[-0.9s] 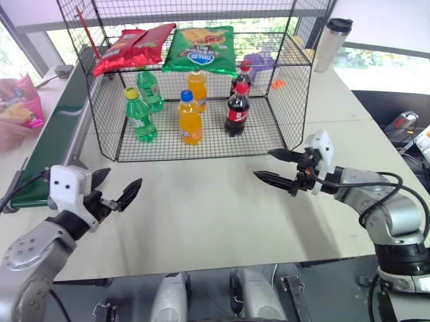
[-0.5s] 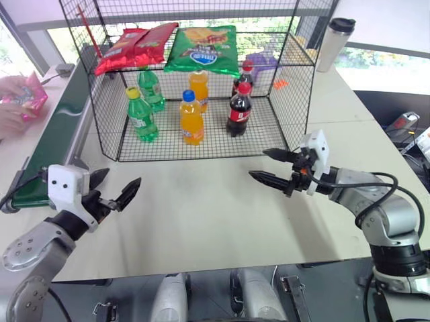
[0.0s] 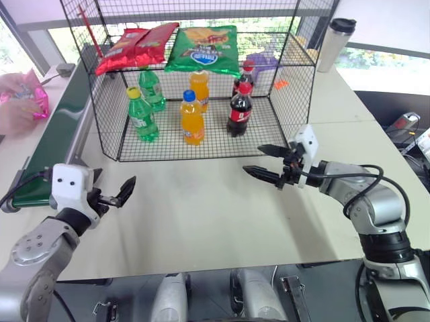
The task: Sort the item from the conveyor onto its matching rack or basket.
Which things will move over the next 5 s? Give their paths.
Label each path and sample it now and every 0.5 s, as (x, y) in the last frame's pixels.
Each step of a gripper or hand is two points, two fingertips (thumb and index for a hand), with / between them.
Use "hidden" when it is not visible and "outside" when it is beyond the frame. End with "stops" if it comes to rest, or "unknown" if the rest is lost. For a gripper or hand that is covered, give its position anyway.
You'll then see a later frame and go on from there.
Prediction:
pink chip bag: (24, 96) (25, 93) (38, 74) (85, 65) (73, 87) (64, 109) (51, 138) (49, 147) (42, 139) (29, 128) (52, 96)
left gripper: (103, 168)/(136, 176) (101, 166)/(134, 173) (102, 164)/(135, 172) (100, 165)/(133, 172) (97, 165)/(131, 172) outside (15, 156)/(20, 176) (30, 155)/(34, 167) outside outside outside
right gripper: (257, 148)/(243, 167) (257, 145)/(243, 165) (256, 145)/(242, 165) (255, 143)/(241, 162) (253, 138)/(239, 158) (218, 126)/(211, 149) (215, 121)/(209, 147) (221, 120)/(213, 145) (223, 119)/(214, 143) (224, 117)/(214, 140) (217, 131)/(206, 156)
hand on the left: (18, 88)/(24, 90) (19, 85)/(26, 85) (36, 63)/(46, 58) (82, 49)/(92, 46) outside outside outside outside outside outside outside
hand on the right: (42, 109)/(36, 117) (29, 111)/(25, 117) (28, 89)/(31, 96) (67, 72)/(71, 80) (24, 93)/(28, 98) (23, 100)/(21, 107) (14, 113)/(11, 119) (14, 115)/(10, 121) outside outside (9, 119)/(6, 124)

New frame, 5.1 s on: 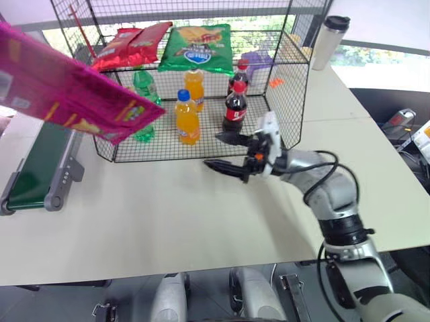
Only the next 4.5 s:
pink chip bag: (62, 87) (125, 64) (134, 74) (223, 62) (289, 49) (275, 47) (260, 45) (253, 43) (251, 43) (249, 42)
left gripper: outside (86, 19)/(90, 26) (93, 50)/(97, 56) (84, 48)/(97, 57) (113, 58)/(128, 72) (138, 81)/(155, 93) (163, 104)/(181, 114) (171, 114)/(189, 123) (169, 116)/(187, 125) (167, 119)/(185, 127)
right gripper: (215, 135)/(203, 162) (183, 114)/(160, 134) (172, 93)/(166, 97) (246, 75)/(241, 79) (299, 54)/(294, 59) (279, 52)/(275, 56) (258, 49)/(255, 54) (251, 45)/(242, 57) (249, 46)/(233, 61) (247, 40)/(223, 56)

